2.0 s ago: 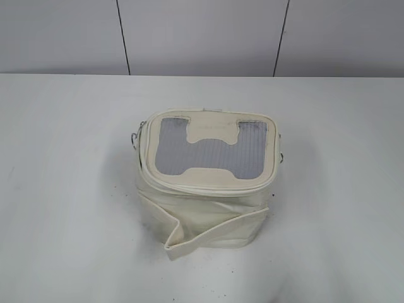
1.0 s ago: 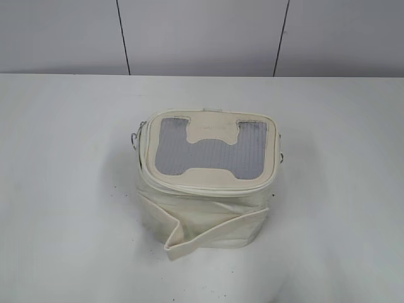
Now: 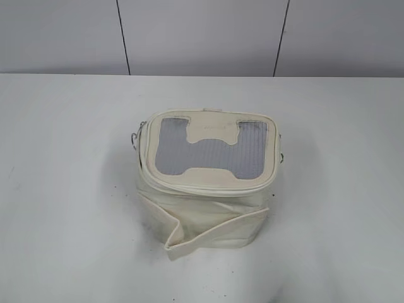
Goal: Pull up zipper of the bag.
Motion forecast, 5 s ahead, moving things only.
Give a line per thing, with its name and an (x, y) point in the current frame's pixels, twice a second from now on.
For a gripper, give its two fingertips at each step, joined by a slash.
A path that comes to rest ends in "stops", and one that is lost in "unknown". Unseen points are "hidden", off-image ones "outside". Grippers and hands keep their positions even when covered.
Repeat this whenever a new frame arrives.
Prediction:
robot's left gripper: outside outside (9, 167)/(25, 169) (44, 105)/(61, 107) (82, 114)/(95, 114) (87, 111)/(100, 110) (88, 108)/(102, 107) (89, 106)/(103, 105) (100, 121)/(113, 124) (101, 115)/(119, 121) (104, 107)/(119, 122)
robot's right gripper: outside outside (390, 56)/outside (292, 30)/(308, 15) (201, 55)/(211, 43) (176, 93)/(185, 81) (170, 107)/(179, 97) (174, 115)/(185, 107) (169, 120)/(178, 113) (174, 118)/(175, 117) (174, 118)/(175, 117)

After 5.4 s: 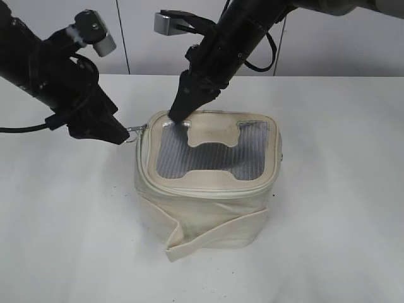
metal ring zipper pull: (134, 133) (136, 131) (138, 127) (133, 137) (130, 152) (127, 168) (136, 189) (198, 206) (234, 206) (223, 209) (213, 211)
robot's left gripper: (114, 114)/(123, 137) (125, 114)/(133, 140) (137, 131)/(137, 132) (123, 150)/(123, 150) (116, 168)/(116, 168) (112, 179)/(112, 179) (125, 206)/(125, 206) (189, 229)/(189, 229) (229, 221)/(229, 221) (229, 221)/(231, 222) (213, 190)/(237, 209)
robot's right gripper: (175, 118)/(176, 117) (175, 118)/(176, 117) (175, 118)/(176, 117) (177, 119)/(178, 118) (177, 119)/(178, 118) (177, 119)/(179, 119) (178, 119)/(179, 118) (178, 119)/(179, 119) (177, 120)/(179, 119) (177, 120)/(179, 119) (173, 122)/(188, 117)

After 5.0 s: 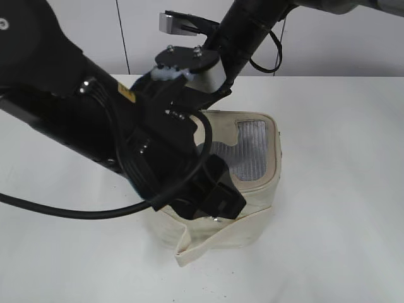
metal ring zipper pull: (281, 151) (281, 151) (281, 151) (281, 151) (281, 151) hidden hidden hidden hidden hidden (281, 162)
robot's left gripper: (213, 190)/(237, 209) (171, 87)/(195, 94) (194, 79)/(213, 89) (229, 96)/(245, 105) (238, 114)/(253, 121) (249, 125)/(251, 127) (241, 118)/(243, 119) (239, 115)/(241, 116) (237, 114)/(239, 115) (240, 116)/(242, 117) (246, 122)/(248, 124)
robot's right gripper: (173, 122)/(188, 117) (219, 87)/(237, 82) (281, 65)/(300, 63) (315, 115)/(337, 114) (314, 115)/(337, 114) (316, 118)/(339, 116) (320, 151)/(338, 145) (283, 165)/(295, 155) (257, 154)/(268, 145) (263, 154)/(263, 154) (288, 171)/(288, 171)

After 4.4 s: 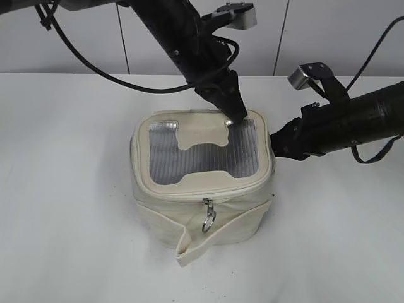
metal ring zipper pull: hidden (281, 156) (279, 185) (278, 201) hidden hidden (221, 219) stops
robot's left gripper: (239, 115)/(241, 116) (245, 121)/(247, 122) (249, 125)/(250, 126) (249, 125)/(251, 126) (249, 125)/(251, 126) (249, 125)/(251, 126) (243, 113)/(252, 119) (192, 69)/(203, 74) (52, 5)/(70, 8) outside outside
robot's right gripper: (260, 150)/(260, 150) (284, 164)/(285, 164) (291, 195)/(291, 195) (270, 243)/(270, 243) (189, 222)/(189, 222) (176, 229)/(189, 223) (214, 185)/(252, 170) (298, 131)/(337, 132) (355, 114)/(395, 117) (389, 125)/outside outside

